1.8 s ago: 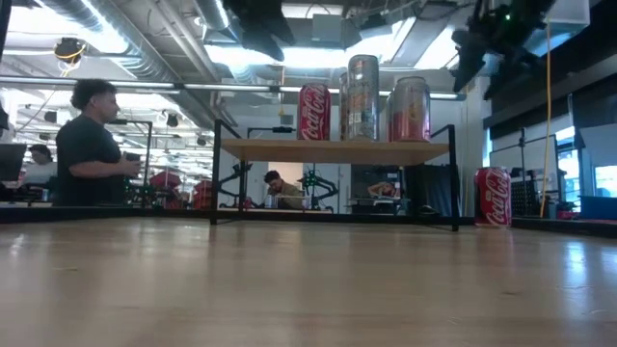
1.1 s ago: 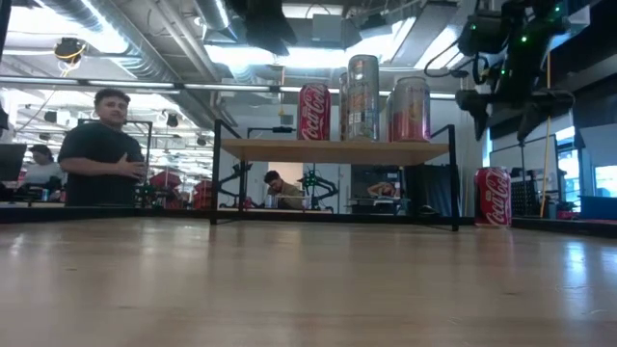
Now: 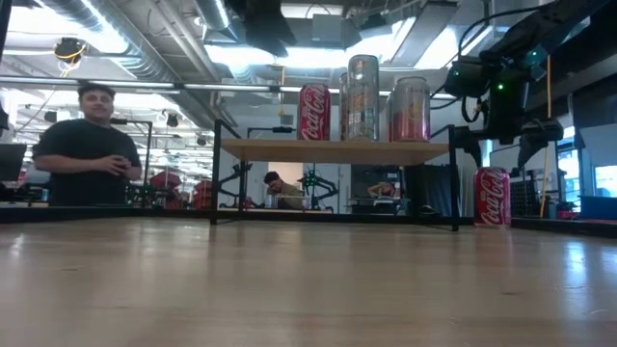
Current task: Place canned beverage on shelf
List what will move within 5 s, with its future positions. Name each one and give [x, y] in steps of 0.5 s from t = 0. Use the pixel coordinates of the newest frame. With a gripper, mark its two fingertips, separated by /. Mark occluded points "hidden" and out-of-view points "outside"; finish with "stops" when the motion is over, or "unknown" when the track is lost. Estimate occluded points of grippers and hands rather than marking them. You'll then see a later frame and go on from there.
red Coca-Cola can: [493, 198] [493, 198] [493, 198] [494, 198] [495, 198] [500, 198] [502, 198] [509, 183] [506, 176] [494, 165] [456, 148]
robot's left gripper: [289, 56]/[295, 43] [289, 56]/[295, 43] [290, 55]/[295, 43] [291, 55]/[296, 43] [291, 55]/[296, 43] [291, 55]/[296, 43] [291, 55]/[296, 43] [287, 45]/[293, 30] [286, 41]/[290, 22] [286, 25]/[290, 2] [278, 15]/outside
robot's right gripper: [479, 170]/[517, 169] [479, 171]/[517, 170] [480, 167]/[518, 167] [474, 163]/[511, 164] [474, 170]/[512, 170] [480, 183]/[518, 180] [488, 186]/[514, 183] [492, 169]/[518, 166] [493, 158]/[519, 156] [486, 144]/[507, 148] [460, 114]/[471, 125]

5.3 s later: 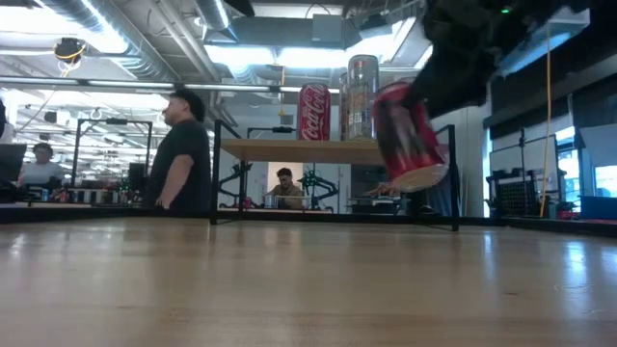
red Coca-Cola can: [409, 137] [343, 197] [327, 209] [328, 209] [312, 178] hidden hidden hidden hidden [262, 3] [288, 45]
robot's left gripper: [253, 17]/outside [211, 49]/[208, 13] [187, 112]/[174, 80] [196, 109]/[190, 71] [204, 102]/[203, 59] [208, 4]/outside outside outside outside outside [293, 40]/[303, 17]
robot's right gripper: [407, 104]/[416, 119] [350, 126]/[358, 132] [332, 128]/[347, 144] [327, 212]/[347, 215] [333, 228]/[348, 230] [283, 34]/[297, 73] outside outside outside outside outside

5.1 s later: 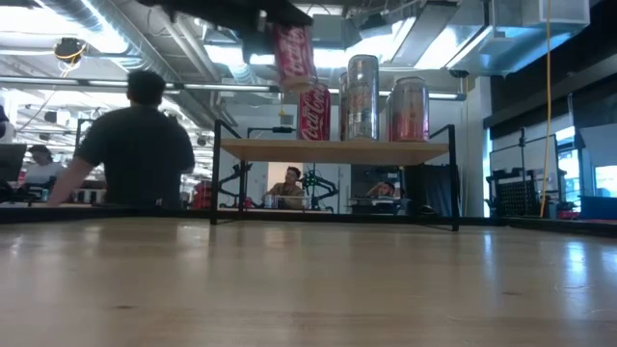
red Coca-Cola can: [294, 55] [313, 97] [315, 102] stops
robot's left gripper: [301, 45]/[310, 23] [322, 81]/[330, 66] [325, 95]/[333, 84] [325, 97]/[335, 83] [321, 72]/[331, 54] [326, 52]/[330, 23] [325, 84]/[336, 64] [311, 38]/[313, 4] [219, 46]/[207, 5] [98, 68]/[90, 22] [6, 61]/[2, 19]
robot's right gripper: outside outside/[407, 2] outside/[408, 4] outside/[409, 5] outside/[409, 5] outside/[412, 8] outside/[412, 8] outside/[412, 7] outside/[410, 9] outside/[407, 12] outside/[407, 17]

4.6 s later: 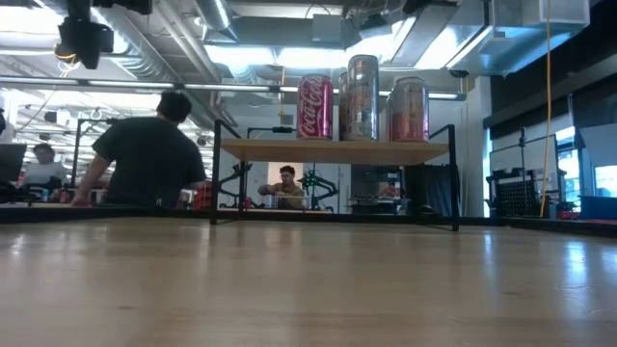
slim silver can: hidden hidden hidden hidden hidden hidden [1, 121] [82, 58] [184, 19] [253, 5] [272, 3]
robot's left gripper: [91, 68]/[83, 21] [4, 60]/[5, 20] [10, 63]/[9, 30] outside outside outside outside [77, 39]/[61, 7] outside outside outside
robot's right gripper: outside/[407, 14] outside/[407, 17] outside/[407, 17] outside/[408, 16] outside/[408, 16] outside/[407, 15] outside/[407, 15] outside/[402, 10] outside/[369, 14] outside outside

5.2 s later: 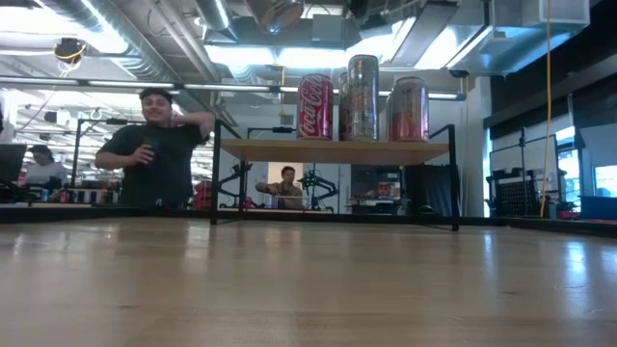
slim silver can: [273, 3] [269, 3] [264, 23] [259, 43] [264, 70] [275, 100] [281, 103] stops
robot's left gripper: outside outside outside [266, 2]/outside [272, 58]/[275, 48] [283, 83]/[287, 73] [289, 86]/[290, 78] [288, 90]/[290, 81] [288, 91]/[291, 79] [288, 56]/[293, 45] [286, 3]/outside
robot's right gripper: outside outside outside outside outside outside outside [377, 1]/[377, 1] [378, 2]/[378, 2] [382, 4]/[382, 4] outside

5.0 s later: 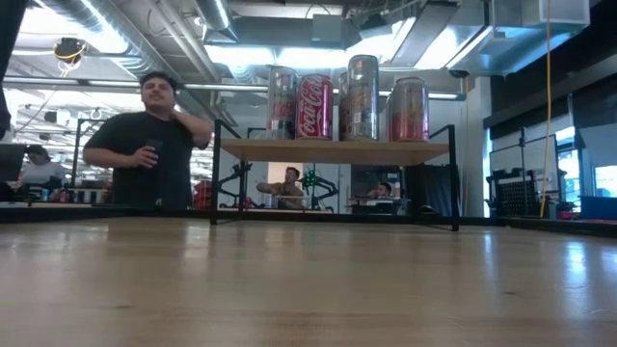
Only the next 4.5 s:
robot's left gripper: [286, 3]/outside outside outside [204, 11]/outside [201, 4]/outside [199, 2]/outside outside outside [173, 21]/outside [140, 60]/[102, 6]
robot's right gripper: outside outside outside outside outside outside outside outside outside [426, 19]/[430, 52]

